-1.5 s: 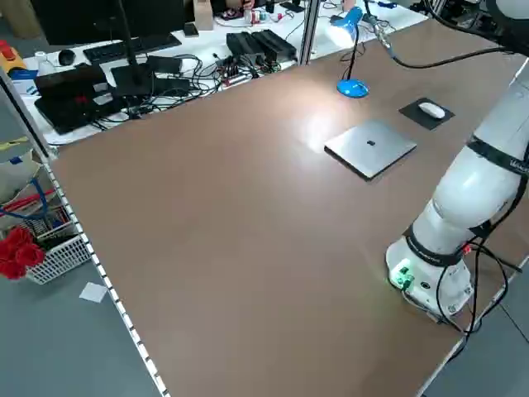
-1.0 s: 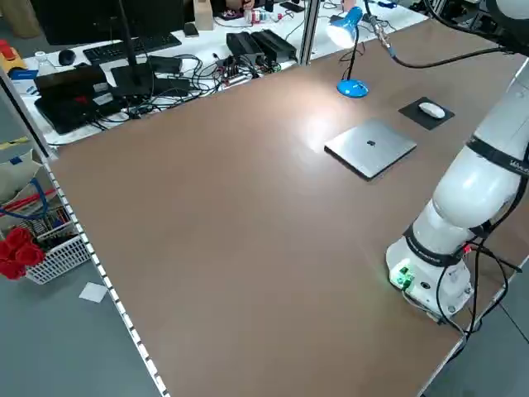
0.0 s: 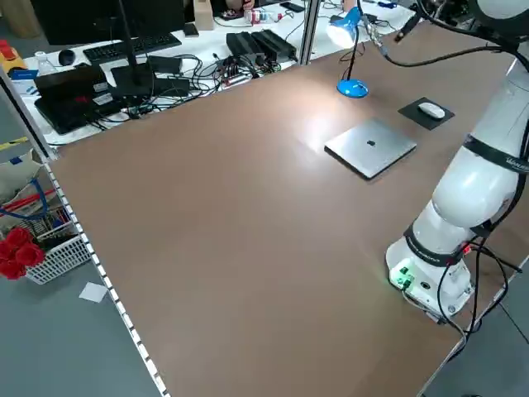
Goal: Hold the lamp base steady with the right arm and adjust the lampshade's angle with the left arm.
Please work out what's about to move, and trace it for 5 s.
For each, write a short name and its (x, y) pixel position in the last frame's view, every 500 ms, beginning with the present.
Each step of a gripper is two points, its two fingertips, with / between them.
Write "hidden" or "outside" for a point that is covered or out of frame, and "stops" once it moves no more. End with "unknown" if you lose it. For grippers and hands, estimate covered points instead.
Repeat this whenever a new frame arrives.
left gripper: outside outside outside outside outside outside outside (345, 12)/(366, 23) (343, 12)/(363, 23) (342, 13)/(359, 24) (340, 17)/(356, 28)
right gripper: (395, 39)/(398, 42) (379, 50)/(382, 54) (363, 61)/(367, 66) (349, 71)/(354, 76) (348, 72)/(353, 77) stops

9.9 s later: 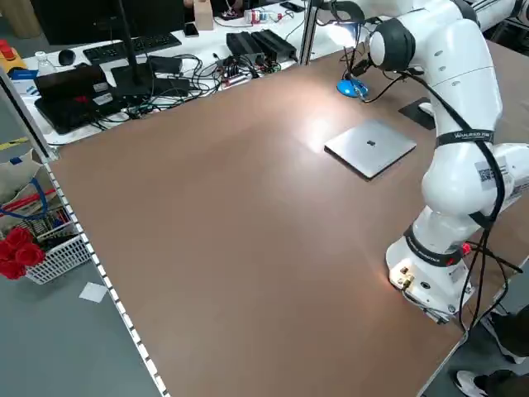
blue lampshade: (343, 26) (345, 26) (347, 26) (348, 26) (350, 26) (352, 26) (354, 26) stops
left gripper: (337, 22)/(355, 28) (338, 23)/(356, 27) (339, 23)/(357, 26) (340, 23)/(358, 25) (341, 23)/(360, 23) (342, 24)/(361, 22) (343, 24)/(362, 21) (344, 24)/(364, 21) (344, 25)/(365, 21) (344, 23)/(366, 19) (342, 18)/(366, 14)

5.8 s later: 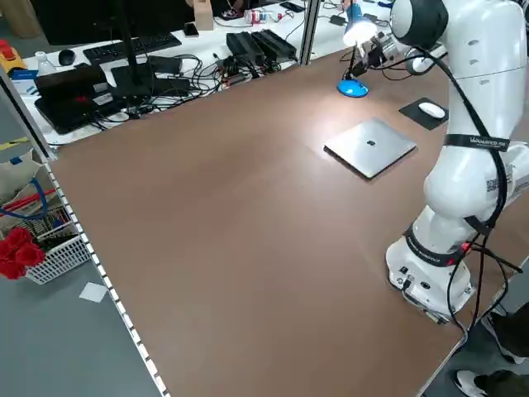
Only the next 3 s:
left gripper: (341, 11)/(365, 6) outside outside outside outside outside (270, 31)/(297, 22)
right gripper: (346, 74)/(350, 79) (346, 74)/(350, 79) (348, 72)/(352, 77) (352, 67)/(356, 71) (355, 62)/(360, 66) outside outside

